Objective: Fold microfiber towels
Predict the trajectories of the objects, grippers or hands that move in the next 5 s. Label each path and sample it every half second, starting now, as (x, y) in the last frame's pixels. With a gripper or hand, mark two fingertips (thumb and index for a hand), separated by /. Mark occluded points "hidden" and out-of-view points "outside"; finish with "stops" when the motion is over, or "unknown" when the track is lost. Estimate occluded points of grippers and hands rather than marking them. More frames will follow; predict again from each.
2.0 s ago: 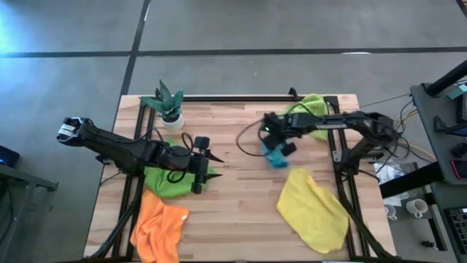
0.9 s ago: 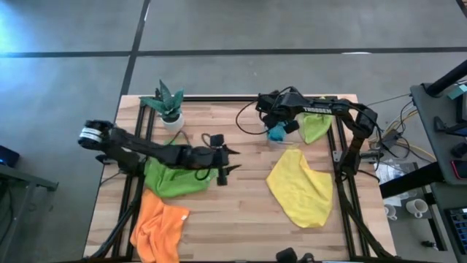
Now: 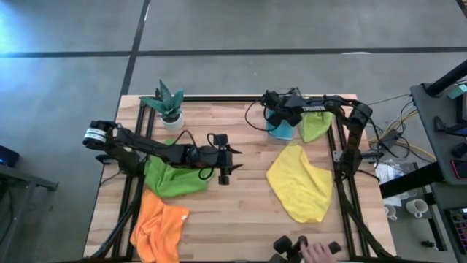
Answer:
blue microfiber towel: (280, 123) (280, 122) (282, 121) (283, 121) (284, 121) (284, 121) (284, 121) (284, 121) (277, 121) (256, 119) (239, 120)
yellow microfiber towel: (301, 185) (300, 185) (300, 185) (300, 185) (301, 186) (301, 186) (301, 186) (301, 186) (298, 184) (291, 176) (284, 171)
clear plastic container: (282, 120) (282, 119) (282, 119) (284, 120) (285, 121) (285, 121) (285, 121) (285, 121) (277, 120) (256, 119) (239, 119)
human hand: (304, 258)/(301, 244) (312, 259)/(310, 243) outside outside outside outside outside outside outside (300, 259)/(297, 243) (293, 260)/(290, 244)
robot's left gripper: (242, 153)/(242, 163) (241, 150)/(242, 160) (238, 150)/(239, 160) (236, 153)/(236, 163) (236, 153)/(236, 163) (236, 151)/(237, 161) (225, 151)/(226, 162) (223, 152)/(224, 163) stops
robot's right gripper: (282, 106)/(282, 106) (283, 107)/(281, 100) (273, 126)/(274, 119) (285, 134)/(284, 127) (274, 128)/(273, 119) (275, 129)/(274, 121) (290, 132)/(290, 122) (311, 115)/(312, 105) (301, 123)/(301, 115) (275, 116)/(274, 107) (256, 111)/(255, 103)

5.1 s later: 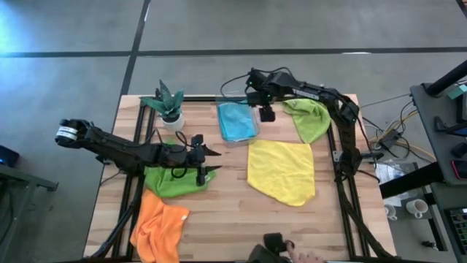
yellow microfiber towel: (282, 170) (282, 170) (282, 171) (282, 177) (283, 187) stops
robot's left gripper: (221, 155)/(222, 165) (227, 157)/(230, 166) (228, 142)/(232, 150) (227, 142)/(231, 150) (230, 145)/(232, 154) (220, 197)/(218, 208) (218, 204)/(215, 215) (218, 203)/(215, 214) (218, 201)/(216, 212) (220, 199)/(218, 210) (241, 197)/(240, 207)
robot's right gripper: (261, 111)/(260, 103) (282, 142)/(282, 133) (260, 180)/(259, 170) (263, 205)/(261, 196) (259, 209)/(257, 198) (240, 201)/(239, 189) (232, 181)/(232, 169) (235, 163)/(236, 148) (227, 146)/(228, 140) (228, 140)/(228, 140) (239, 166)/(239, 166)

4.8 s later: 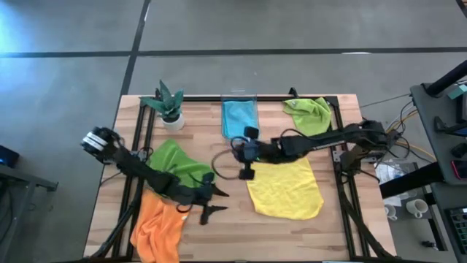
yellow microfiber towel: (283, 187) (283, 187) (283, 187) (282, 187) (262, 185) (250, 184) (250, 184) (250, 185) (249, 183) (247, 181) (246, 180)
robot's left gripper: (230, 197)/(229, 207) (249, 200)/(248, 210) (253, 195)/(252, 205) (258, 199)/(257, 207) (233, 187)/(233, 187) (219, 179)/(219, 179) (219, 180)/(219, 180) (221, 185)/(221, 193) (215, 188)/(216, 200) (215, 180)/(221, 192) (237, 188)/(243, 200)
robot's right gripper: (233, 152)/(233, 152) (253, 180)/(253, 180) (269, 199)/(269, 199) (273, 202)/(273, 202) (275, 201)/(275, 199) (266, 223)/(264, 214) (267, 222)/(265, 217) (266, 213)/(266, 213) (265, 199)/(265, 199) (262, 182)/(262, 182) (266, 166)/(266, 166)

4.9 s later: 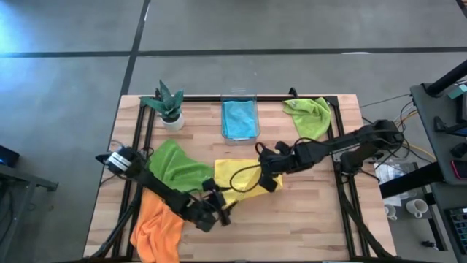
yellow microfiber towel: (246, 180) (246, 179) (246, 179) (247, 178) (247, 178) (247, 178) (246, 176) (249, 197) (252, 184) (253, 172) (253, 173)
robot's left gripper: (233, 188)/(239, 200) (222, 171)/(231, 180) (216, 185)/(217, 198) (218, 185)/(216, 193) (220, 189)/(217, 194) (222, 190)/(221, 192) (227, 186)/(227, 186) (223, 196)/(223, 196) (222, 155)/(222, 155) stops
robot's right gripper: (264, 168)/(264, 168) (271, 170)/(271, 170) (272, 173)/(272, 173) (271, 173)/(271, 173) (271, 173)/(271, 173) (271, 174)/(271, 174) (270, 177)/(270, 177) (283, 190)/(283, 190) (292, 151)/(292, 151) (280, 147)/(280, 147) (279, 163)/(279, 163)

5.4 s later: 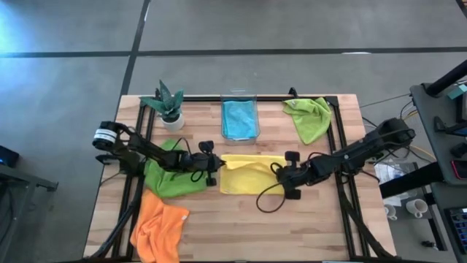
yellow microfiber towel: (253, 175) (254, 175) (253, 175) (254, 178) (254, 179) (253, 179) (253, 179) (255, 183) (258, 187) (265, 185) (265, 185)
robot's left gripper: (226, 163)/(226, 163) (227, 163)/(227, 163) (226, 155)/(226, 155) (223, 174)/(223, 174) (223, 177)/(223, 177) (227, 177)/(227, 182) (228, 169)/(228, 175) (229, 182)/(228, 188) (233, 181)/(233, 188) (227, 196)/(225, 202) (242, 173)/(242, 180)
robot's right gripper: (281, 176)/(281, 176) (284, 170)/(284, 170) (283, 163)/(283, 163) (287, 182)/(287, 182) (285, 184)/(285, 183) (285, 189)/(284, 179) (268, 169)/(270, 160) (269, 196)/(268, 188) (275, 191)/(275, 183) (284, 179)/(284, 171) (279, 190)/(279, 182)

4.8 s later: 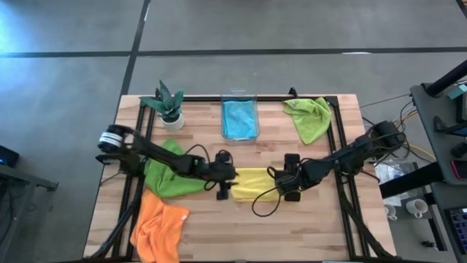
yellow microfiber towel: (265, 185) (264, 186) (274, 176) (275, 175) (269, 177) stops
robot's left gripper: (239, 176)/(239, 183) (236, 179)/(236, 185) (247, 172)/(248, 179) (262, 170)/(262, 176) (257, 175)/(258, 182) (257, 173)/(258, 180) (255, 174)/(256, 181) stops
robot's right gripper: (284, 181)/(284, 173) (284, 195)/(284, 187) (278, 181)/(278, 172) (270, 210)/(270, 201) (285, 205)/(285, 197) (277, 213)/(274, 205) (276, 210)/(274, 205) (276, 209)/(275, 208) (276, 209)/(273, 204) (268, 209)/(268, 209) (276, 205)/(276, 205)

